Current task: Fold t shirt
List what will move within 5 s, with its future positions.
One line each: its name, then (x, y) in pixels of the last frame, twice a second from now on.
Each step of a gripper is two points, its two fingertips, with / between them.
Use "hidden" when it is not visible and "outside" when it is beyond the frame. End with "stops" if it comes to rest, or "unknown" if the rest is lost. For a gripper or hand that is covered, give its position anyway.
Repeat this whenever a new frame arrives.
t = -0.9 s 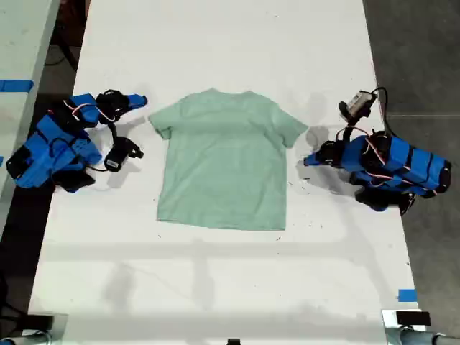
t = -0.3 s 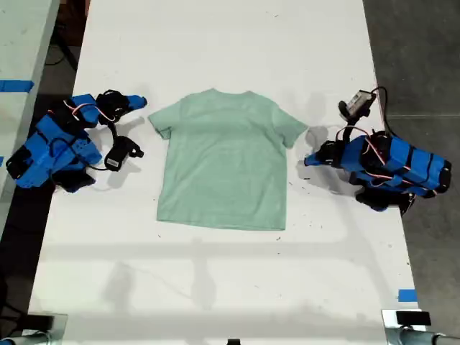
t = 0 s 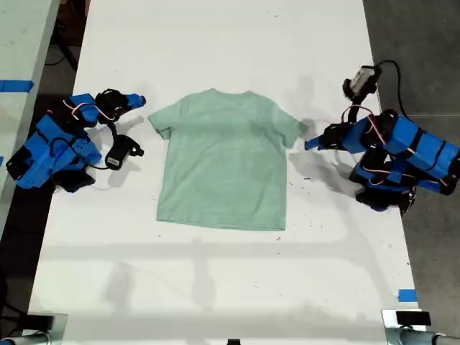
robot's right gripper: (319, 148)/(312, 146) (315, 123)/(302, 121) (308, 123)/(306, 123) (272, 113)/(271, 113) (244, 139)/(233, 141) (298, 130)/(295, 130) (307, 161)/(306, 161) (310, 164)/(309, 164) (303, 158)/(303, 158) stops

